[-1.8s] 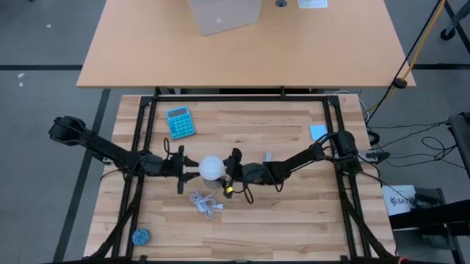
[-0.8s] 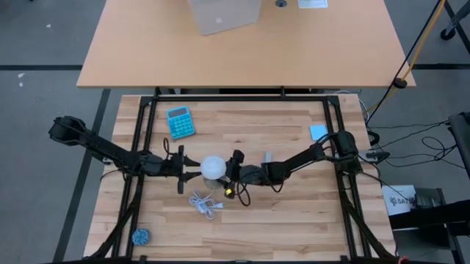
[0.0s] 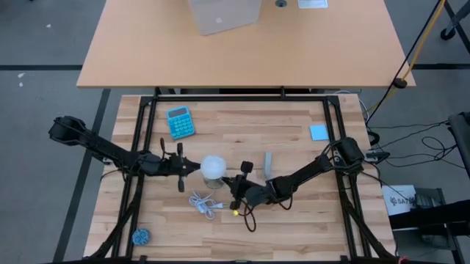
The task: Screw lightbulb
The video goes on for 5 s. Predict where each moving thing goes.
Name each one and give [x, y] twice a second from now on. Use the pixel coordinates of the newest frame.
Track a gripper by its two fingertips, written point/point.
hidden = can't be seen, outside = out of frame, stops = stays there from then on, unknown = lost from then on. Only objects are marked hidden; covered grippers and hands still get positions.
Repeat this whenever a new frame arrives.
robot's left gripper: [204, 167]/[204, 167] [202, 161]/[202, 161] [202, 162]/[202, 162] [202, 165]/[202, 165] [201, 176]/[201, 176] [199, 166]/[199, 166] [198, 163]/[198, 163] [198, 170]/[198, 170] [197, 182]/[197, 182] [197, 174]/[197, 174] [197, 169]/[198, 170]
robot's right gripper: [222, 178]/[222, 178] [224, 179]/[224, 179] [222, 174]/[222, 174] [223, 171]/[223, 171] [223, 164]/[223, 164] [225, 170]/[225, 170] [222, 175]/[222, 175] [222, 168]/[222, 168] [221, 162]/[221, 162] [227, 171]/[227, 171] [218, 173]/[218, 172]

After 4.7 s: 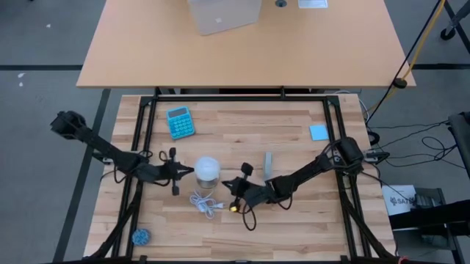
white light bulb: [207, 169] [207, 169] [207, 169] [207, 168] [208, 166] [210, 158] [214, 155] [221, 157] [226, 160] [228, 162] [230, 163]
robot's left gripper: [196, 170]/[196, 170] [198, 169]/[198, 171] [198, 169]/[198, 176] [200, 165]/[200, 176] [205, 163]/[205, 174] [206, 155]/[207, 165] [214, 156]/[215, 165] [222, 159]/[223, 167] [226, 164]/[227, 171] stops
robot's right gripper: [223, 180]/[223, 180] [214, 175]/[215, 172] [211, 178]/[214, 167] [205, 175]/[209, 163] [204, 174]/[208, 161] [205, 167]/[210, 155] [208, 164]/[213, 153] [217, 165]/[222, 158] [224, 173]/[228, 166] [226, 176]/[231, 169] [229, 181]/[233, 172]

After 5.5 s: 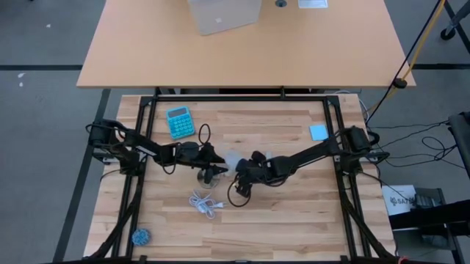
white light bulb: [232, 164] [238, 166] [242, 168] [245, 170] [245, 170] [244, 169] [241, 168] [238, 166] stops
robot's left gripper: [227, 164]/[227, 172] [227, 163]/[228, 171] [217, 154]/[216, 156] [190, 142]/[190, 142] [190, 145]/[190, 145] [187, 146]/[187, 146] stops
robot's right gripper: [237, 178]/[241, 169] [244, 175]/[248, 166] [260, 152]/[261, 150] [274, 168]/[274, 168] [271, 161]/[271, 161] [284, 153]/[284, 153] [291, 151]/[291, 151] [295, 153]/[295, 153] stops

